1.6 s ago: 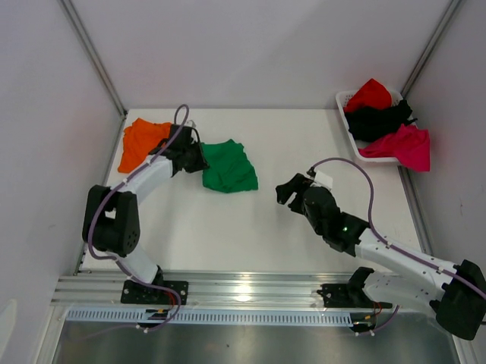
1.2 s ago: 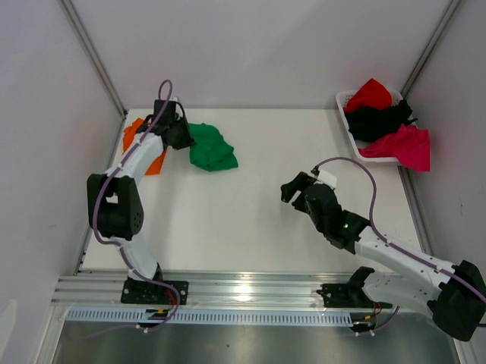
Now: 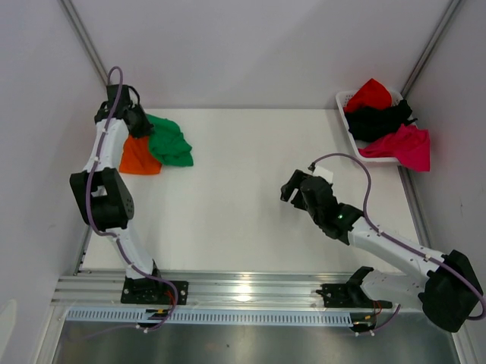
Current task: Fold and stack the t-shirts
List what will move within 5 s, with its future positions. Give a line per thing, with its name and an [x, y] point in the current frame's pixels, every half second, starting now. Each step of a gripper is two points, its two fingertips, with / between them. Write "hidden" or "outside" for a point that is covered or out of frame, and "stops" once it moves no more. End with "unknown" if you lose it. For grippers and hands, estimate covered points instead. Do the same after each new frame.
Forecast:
green t-shirt: [168, 142] [162, 142] [156, 142] [150, 144] [144, 146] [139, 151] stops
robot's left gripper: [152, 132]/[152, 132] [148, 136]/[148, 136] [142, 133]/[142, 133] [133, 130]/[133, 130] [122, 144]/[122, 144] [110, 156]/[110, 156] [112, 156]/[119, 151] [109, 140]/[121, 131] [116, 131]/[129, 122] [134, 143]/[144, 134] [144, 150]/[152, 140]
robot's right gripper: [283, 187]/[302, 194] [281, 188]/[300, 194] [278, 188]/[297, 194] [277, 188]/[295, 194] [274, 185]/[293, 191] [274, 185]/[293, 191] [275, 185]/[294, 191] [279, 191]/[299, 197] [283, 196]/[302, 202] [291, 194]/[308, 202] [306, 194]/[324, 203]

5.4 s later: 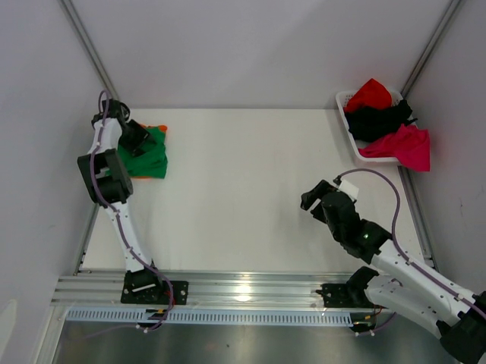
robot's left gripper: [148, 154]/[155, 144] [145, 147]/[153, 136] [149, 153]/[156, 143] [150, 154]/[156, 143] [147, 150]/[153, 139] [153, 158]/[159, 147] [156, 167]/[163, 157] [156, 167]/[163, 158] [157, 167]/[164, 157] [158, 162]/[165, 152] [164, 164]/[171, 154]

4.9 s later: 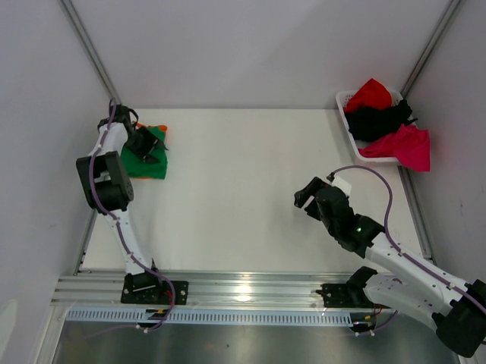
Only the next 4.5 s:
robot's left gripper: [161, 161]/[168, 151] [165, 165]/[172, 156] [167, 167]/[174, 158] [155, 147]/[163, 138] [139, 159]/[148, 151] [143, 164]/[151, 156] [131, 151]/[139, 142] [139, 152]/[146, 143] [144, 153]/[150, 144] [138, 144]/[144, 136]

